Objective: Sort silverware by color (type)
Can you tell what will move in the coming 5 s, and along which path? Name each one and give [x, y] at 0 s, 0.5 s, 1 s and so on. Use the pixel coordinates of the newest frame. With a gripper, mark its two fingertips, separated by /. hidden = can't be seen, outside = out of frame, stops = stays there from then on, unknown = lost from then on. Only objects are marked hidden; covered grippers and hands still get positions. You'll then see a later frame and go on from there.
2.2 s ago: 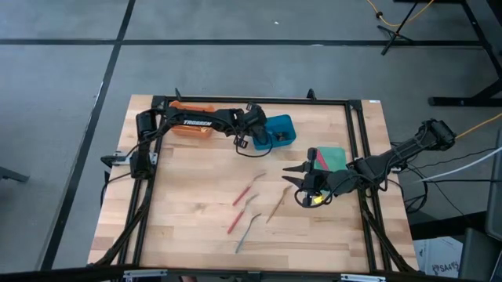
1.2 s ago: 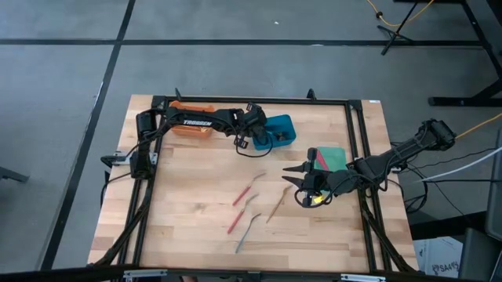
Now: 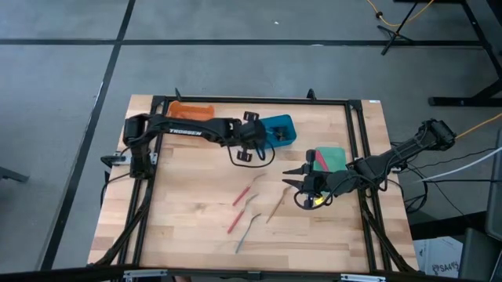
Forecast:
robot's left gripper: [258, 134]/[257, 138] [253, 163]/[254, 167] [249, 194]/[251, 199] [244, 207]/[245, 212] [239, 214]/[240, 219] [239, 214]/[241, 219] [239, 213]/[241, 218] stops
robot's right gripper: [283, 179]/[283, 173] [283, 180]/[283, 173] [283, 182]/[283, 176] [268, 180]/[267, 174] [247, 176]/[246, 171] [248, 184]/[247, 179] [249, 187]/[247, 182] [250, 188]/[248, 184] [250, 187]/[249, 183] [249, 185]/[249, 184] [252, 183]/[252, 182]

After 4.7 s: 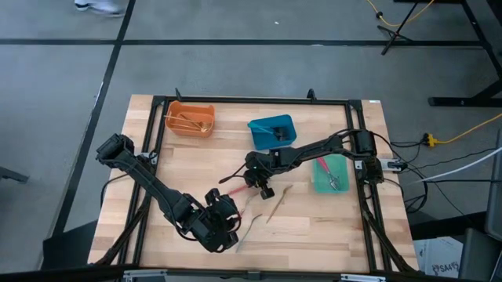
pink-handled fork: [248, 186] [252, 178] [263, 161] [291, 148] [310, 148] [320, 147] [322, 159] [323, 161] [324, 164] stops
robot's left gripper: [239, 212]/[241, 217] [240, 208]/[242, 213] [242, 205]/[243, 210] [245, 193]/[247, 198] stops
robot's right gripper: [250, 185]/[249, 184] [254, 179]/[254, 178] [267, 161]/[267, 161] [297, 150]/[297, 149] [313, 151]/[313, 150] [323, 149]/[323, 149] [324, 158]/[325, 158] [327, 162]/[327, 162] [328, 166]/[329, 166] stops

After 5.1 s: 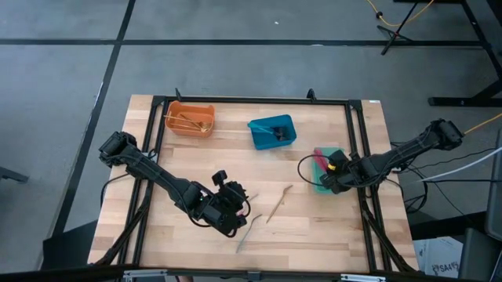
robot's left gripper: [246, 190]/[248, 195] [254, 208]/[256, 213] [251, 220]/[254, 224] [250, 223]/[253, 226] [250, 228]/[252, 232] [250, 229]/[253, 233] [253, 231]/[256, 235] [255, 231]/[257, 235] [253, 231]/[255, 235] [252, 231]/[254, 235] [252, 232]/[252, 232]

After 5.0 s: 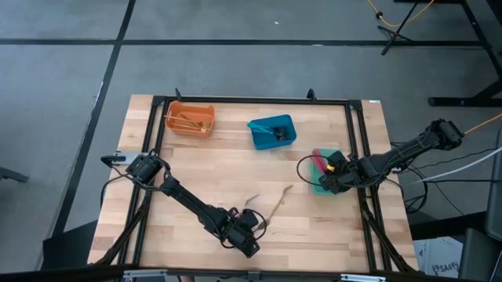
teal-handled utensil: [252, 233] [257, 227] [261, 221] [264, 218] hidden hidden hidden hidden hidden hidden hidden
robot's left gripper: [252, 232]/[252, 232] [252, 228]/[253, 228] [258, 225]/[258, 225] [264, 219]/[264, 219] [260, 215]/[260, 215] [254, 215]/[254, 215] [253, 215]/[253, 215] [253, 215]/[253, 215] [251, 213]/[253, 217] [256, 215]/[256, 216] [265, 176]/[265, 176]

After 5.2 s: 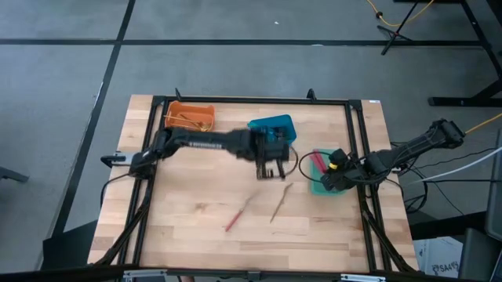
robot's left gripper: [268, 153]/[268, 153] [269, 123]/[269, 123] [269, 130]/[269, 130] [270, 129]/[270, 131] [272, 129]/[271, 132] [272, 133]/[271, 137] [257, 136]/[257, 141] [252, 160]/[252, 165] [240, 166]/[241, 171] [236, 178]/[237, 183] [241, 188]/[242, 192]
robot's right gripper: [324, 171]/[329, 167] [313, 168]/[316, 162] [305, 170]/[308, 163] [305, 169]/[308, 163] [305, 169]/[308, 163] [301, 173]/[302, 167] [286, 190]/[285, 182] [276, 204]/[275, 196] [282, 205]/[279, 198] [283, 203]/[280, 197] [286, 201]/[283, 195]

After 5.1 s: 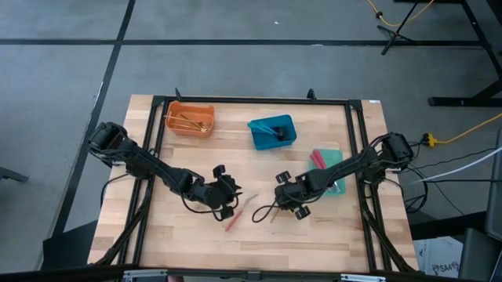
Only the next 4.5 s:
gold utensil: [281, 202] [281, 202] [281, 201] [281, 196] [281, 184] [275, 175] [269, 178] stops
robot's left gripper: [242, 189]/[243, 193] [243, 188]/[244, 192] [244, 189]/[245, 193] [249, 189]/[250, 194] [245, 199]/[245, 204] [251, 188]/[251, 193] [254, 179]/[254, 184] stops
robot's right gripper: [285, 201]/[282, 195] [285, 200]/[283, 195] [283, 198]/[283, 197] [285, 196]/[285, 195] [284, 181]/[284, 181] [271, 174]/[271, 174] [260, 177]/[260, 176] [258, 180]/[258, 180] stops

